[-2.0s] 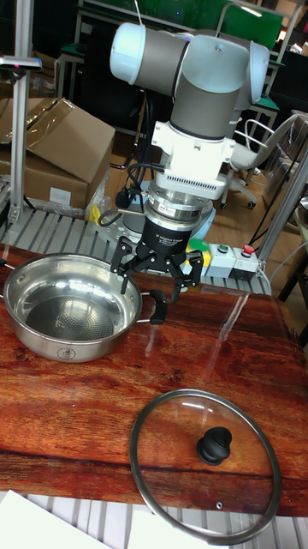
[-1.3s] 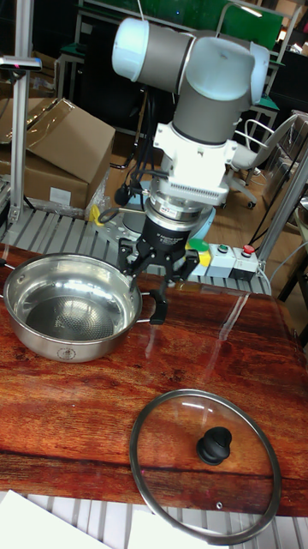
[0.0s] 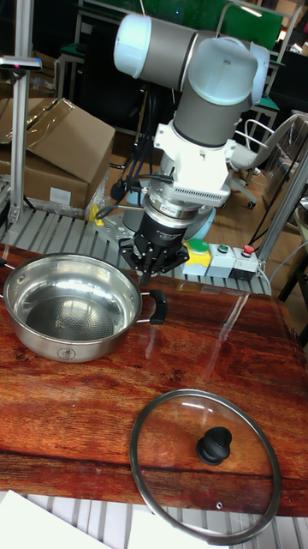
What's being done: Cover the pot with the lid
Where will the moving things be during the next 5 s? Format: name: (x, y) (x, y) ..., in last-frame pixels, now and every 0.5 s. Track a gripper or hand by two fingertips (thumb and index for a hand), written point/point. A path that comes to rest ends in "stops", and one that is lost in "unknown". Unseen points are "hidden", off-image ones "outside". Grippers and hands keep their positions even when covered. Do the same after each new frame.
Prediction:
black two-finger gripper: (141, 285)/(145, 286) (158, 295)/(162, 296) (174, 304)/(179, 305) (203, 320)/(208, 321) (214, 330)/(219, 332) (227, 346)/(232, 347) (237, 374)/(242, 375) (230, 401)/(241, 398) (219, 419)/(242, 411) (211, 432)/(241, 420) (215, 434)/(240, 421)

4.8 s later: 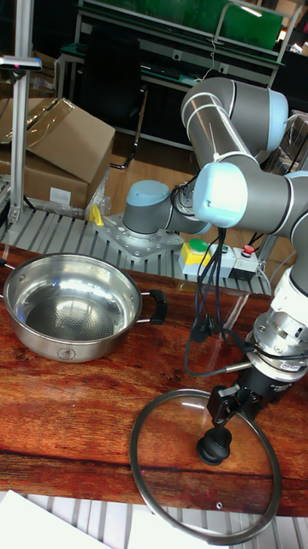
glass lid with black knob: (205, 466) (205, 466) (205, 466) (188, 459) (176, 454) (170, 451) stops
black two-finger gripper: (215, 434)/(241, 421) (216, 435)/(239, 421) (214, 442)/(232, 424) (209, 452)/(221, 431) (198, 452)/(208, 429) (183, 445)/(193, 422) (180, 439)/(192, 417) (177, 435)/(189, 414) (174, 433)/(189, 413) (169, 437)/(187, 418) (164, 441)/(183, 422)

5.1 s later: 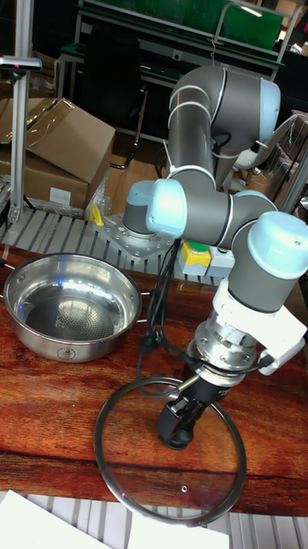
glass lid with black knob: (170, 451) (170, 451) (170, 450) (170, 448) (173, 442) (176, 433) (173, 418) (170, 403) (173, 399) (172, 396) (170, 392)
black two-finger gripper: (163, 442)/(182, 423) (167, 444)/(182, 427) (169, 443)/(182, 428) (169, 439)/(182, 427) (171, 431)/(185, 420) (175, 421)/(189, 410) (173, 404)/(187, 394) (169, 388)/(184, 379) (172, 384)/(187, 375) (171, 380)/(186, 372) (169, 376)/(184, 368)

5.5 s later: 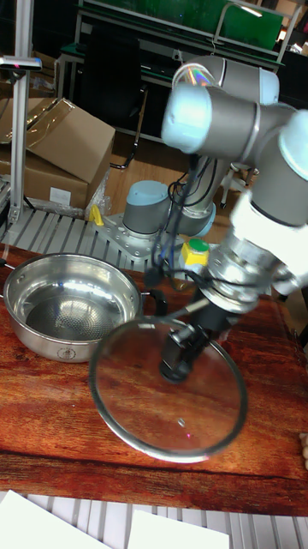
glass lid with black knob: (168, 389) (149, 365) (126, 336) (132, 340) (134, 340) (115, 327) (96, 313) (80, 302) (75, 295) (70, 289) (71, 289)
yellow box with green button: (195, 257) (195, 257) (195, 257) (195, 257) (195, 257) (194, 259) (194, 260) (193, 262) (193, 262) (193, 263) (215, 269)
black two-finger gripper: (167, 373)/(182, 365) (149, 350)/(164, 343) (126, 321)/(141, 315) (131, 323)/(146, 317) (131, 323)/(146, 317) (112, 310)/(128, 305) (94, 298)/(109, 292) (78, 286)/(93, 282) (73, 281)/(88, 277) (68, 276)/(83, 272) (69, 276)/(84, 272)
hand on the left: outside outside outside outside outside outside outside outside outside (200, 261)/(199, 245) (220, 267)/(218, 250)

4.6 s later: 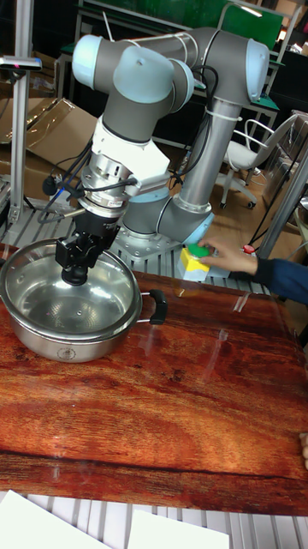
glass lid with black knob: (69, 288) (71, 289) (74, 291) (73, 293) (72, 295) (70, 299) stops
yellow box with green button: (193, 263) (221, 271) (248, 279) stops
black two-finger gripper: (67, 275)/(82, 271) (69, 276)/(84, 272) (71, 277)/(87, 274) (71, 279)/(86, 275) (70, 281)/(85, 277) (68, 284)/(83, 280) (69, 287)/(85, 283) (69, 286)/(84, 282) stops
hand on the left: (200, 261)/(199, 245) (225, 268)/(222, 252) (249, 276)/(246, 259) outside outside outside outside outside outside outside outside

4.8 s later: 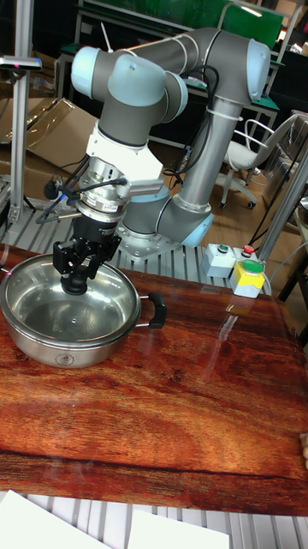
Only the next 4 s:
black two-finger gripper: (67, 285)/(82, 280) (67, 286)/(82, 282) (67, 287)/(82, 283) (66, 287)/(83, 283) (65, 285)/(87, 277) (65, 282)/(92, 271) (70, 281)/(99, 268) (100, 284)/(117, 278) (130, 288)/(135, 289)

